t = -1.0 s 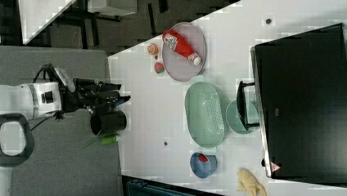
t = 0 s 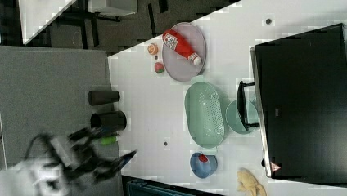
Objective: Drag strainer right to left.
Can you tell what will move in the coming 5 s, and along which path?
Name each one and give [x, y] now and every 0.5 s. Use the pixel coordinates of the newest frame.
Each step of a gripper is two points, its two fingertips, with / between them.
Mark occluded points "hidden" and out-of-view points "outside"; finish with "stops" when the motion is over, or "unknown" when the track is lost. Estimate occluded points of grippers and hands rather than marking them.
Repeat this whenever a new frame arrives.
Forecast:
green oval strainer: [204, 115] [204, 115] [204, 115] [202, 115] [199, 115] [193, 117] [179, 123] [170, 121] [162, 119] [154, 117] [148, 117]
black two-finger gripper: [110, 127]/[137, 151] [166, 113]/[179, 136] [203, 102]/[208, 124] [203, 102]/[208, 124] [196, 104]/[200, 125] [187, 107]/[191, 127] [174, 113]/[176, 132] [165, 111]/[167, 130] [157, 108]/[159, 126] [149, 105]/[150, 123] [147, 108]/[148, 125]

